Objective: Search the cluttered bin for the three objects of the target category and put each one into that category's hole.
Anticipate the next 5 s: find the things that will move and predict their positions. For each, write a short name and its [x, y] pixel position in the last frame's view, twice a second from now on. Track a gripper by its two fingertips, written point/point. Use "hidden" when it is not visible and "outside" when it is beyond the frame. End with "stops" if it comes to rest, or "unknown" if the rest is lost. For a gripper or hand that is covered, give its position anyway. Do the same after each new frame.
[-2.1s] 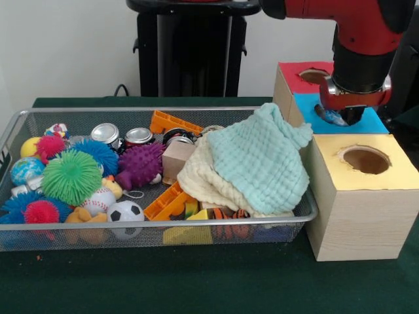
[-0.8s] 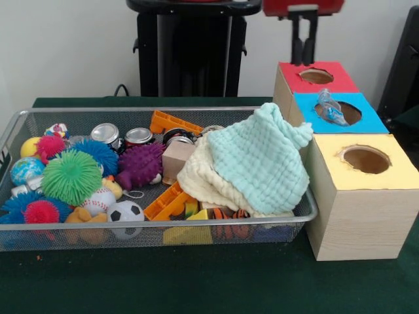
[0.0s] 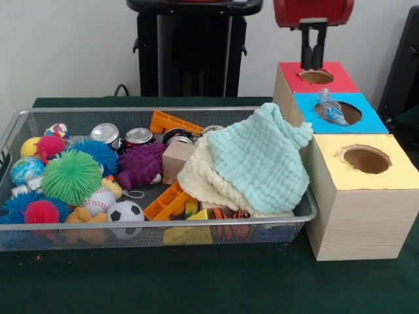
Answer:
robot gripper: [306, 69]/[317, 69] [307, 84]/[318, 84] [283, 118]/[291, 120] [289, 111]/[299, 113] [304, 84]/[314, 86] [315, 88]/[325, 89] [316, 112]/[326, 113] [314, 115]/[324, 116] [319, 92]/[328, 93] [326, 64]/[336, 65] [327, 80]/[336, 80]

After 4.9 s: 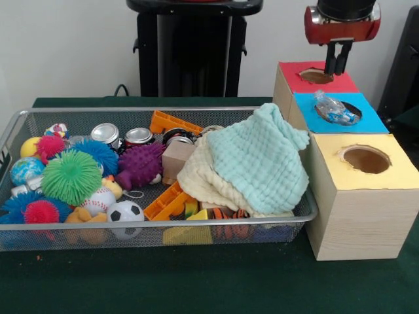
robot gripper: [329, 75]/[338, 75] [319, 103]/[328, 103] [323, 120]/[332, 121] [324, 134]/[333, 135] [329, 70]/[339, 71] [258, 57]/[268, 57] [147, 71]/[164, 72] [107, 84]/[141, 86] [84, 110]/[122, 110] [57, 124]/[94, 124] [68, 140]/[102, 138]

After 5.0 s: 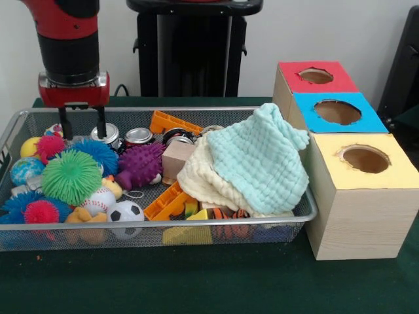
blue spiky toy with eyes: [94, 159] [98, 160] [104, 158] [103, 158] [102, 156] [103, 156] [99, 158] stops
robot gripper: [68, 140]/[102, 138] [98, 154]/[130, 152] [111, 154]/[137, 152] [120, 152]/[128, 151] [126, 137]/[134, 136] [161, 92]/[170, 92] [181, 80]/[190, 80] [188, 79]/[197, 78] [199, 100]/[233, 97] [226, 114]/[261, 109] [231, 136]/[266, 132]

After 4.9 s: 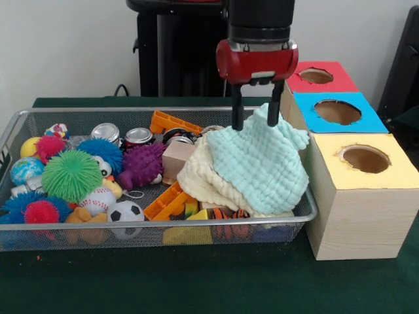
mint green cloth: [261, 158] [261, 158] [252, 170] [255, 171] [217, 160] [152, 154] [117, 155] [120, 161] [136, 166] [167, 170] [187, 171]
cream cloth: [229, 177] [229, 177] [229, 187] [230, 186] [199, 175] [135, 169] [98, 168] [97, 169] [110, 170] [139, 171] [158, 173]
robot gripper: [237, 130]/[272, 126] [209, 157]/[240, 154] [199, 194]/[229, 190] [217, 196]/[228, 194] [169, 160]/[182, 160] [103, 132]/[118, 133] [72, 130]/[88, 131] [79, 140]/[96, 141] [106, 146]/[122, 145] [153, 149]/[168, 146] [181, 150]/[196, 147]

